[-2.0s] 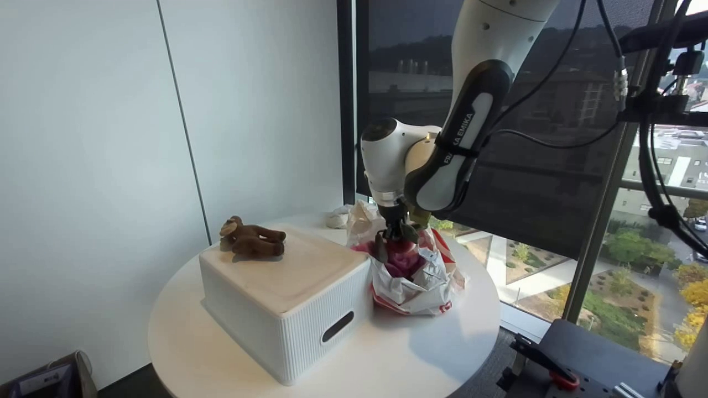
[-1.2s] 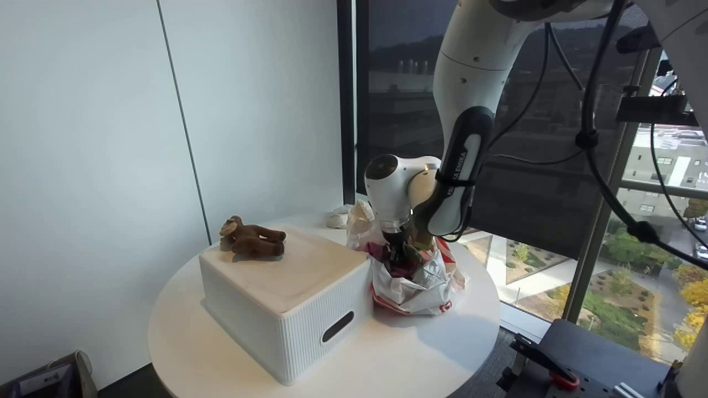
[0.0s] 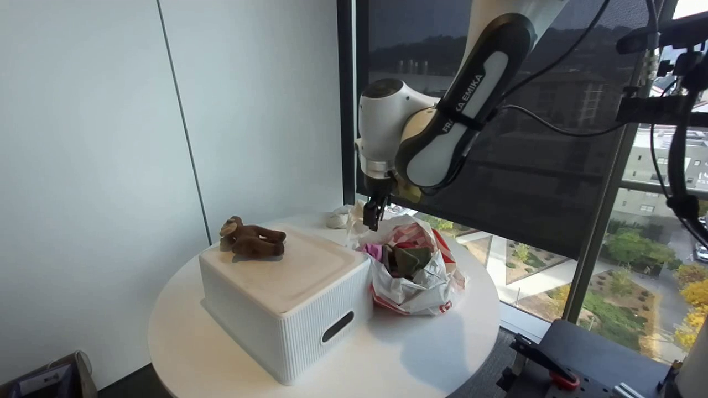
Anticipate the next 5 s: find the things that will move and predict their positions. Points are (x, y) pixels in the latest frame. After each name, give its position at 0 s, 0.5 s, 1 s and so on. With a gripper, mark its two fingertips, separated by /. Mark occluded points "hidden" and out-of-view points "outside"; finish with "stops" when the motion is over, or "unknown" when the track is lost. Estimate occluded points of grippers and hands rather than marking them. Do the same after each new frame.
brown plush animal: (253, 240) (253, 240) (253, 240) (250, 240) (243, 235) (253, 204) (303, 150) (373, 139) (418, 176) (445, 219) (416, 235)
gripper: (386, 205)/(374, 229) (317, 183)/(301, 207) (280, 221)/(265, 247) (262, 236)/(249, 261) (248, 240)/(245, 255) (255, 215)/(254, 219) (301, 142)/(300, 145) (373, 138)/(372, 141) (440, 167)/(439, 169) (445, 219)/(445, 221) (416, 234)/(415, 237)

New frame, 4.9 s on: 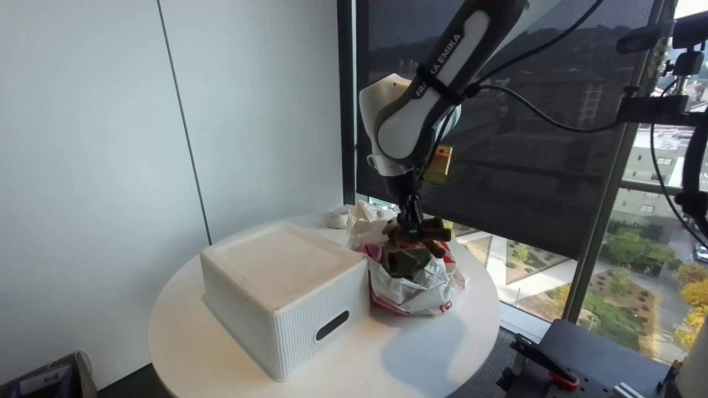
brown plush animal: (417, 234) (406, 237) (400, 251) (397, 259) (396, 255) stops
gripper: (418, 234)/(418, 237) (406, 237)/(406, 239) (400, 264)/(400, 266) (402, 271)/(401, 276) (396, 239)/(392, 257) (399, 241)/(394, 262) (407, 268)/(410, 291) (408, 275)/(416, 300) (406, 290)/(413, 307) (408, 296)/(408, 298) (410, 264)/(411, 266)

